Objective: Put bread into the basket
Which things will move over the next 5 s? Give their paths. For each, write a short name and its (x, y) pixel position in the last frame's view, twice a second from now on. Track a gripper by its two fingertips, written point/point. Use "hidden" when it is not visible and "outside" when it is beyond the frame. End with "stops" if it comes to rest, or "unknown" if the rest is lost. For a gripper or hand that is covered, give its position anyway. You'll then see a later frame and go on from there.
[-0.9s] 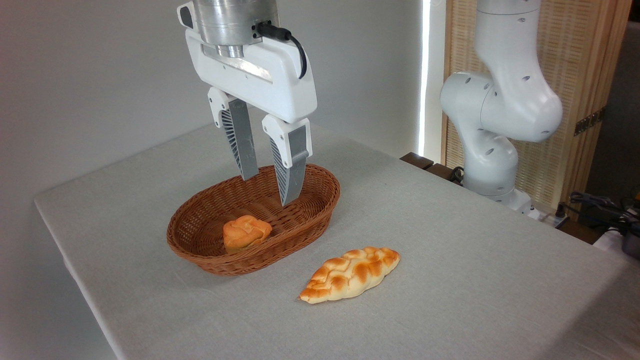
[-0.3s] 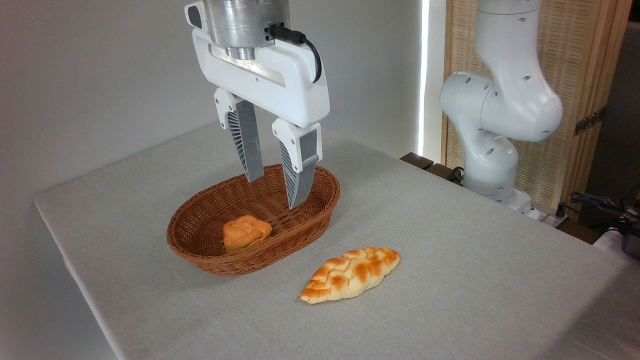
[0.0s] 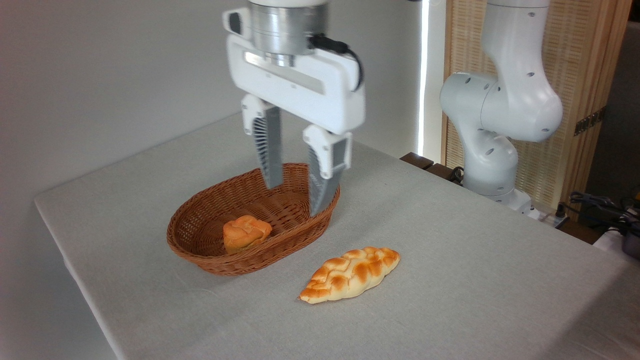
long braided bread: (351, 274) (351, 274) (351, 274) (351, 274) (350, 274) (357, 259) (328, 206) (272, 182) (267, 201) stops
robot gripper: (274, 187)/(316, 215) (317, 214)/(351, 241) (341, 241)/(371, 270) (343, 257)/(370, 287) (347, 267)/(367, 291) (356, 252)/(372, 272) (328, 197)/(345, 213) (271, 178)/(287, 191) (266, 197)/(284, 212) (263, 192)/(288, 211) (254, 177)/(284, 198)

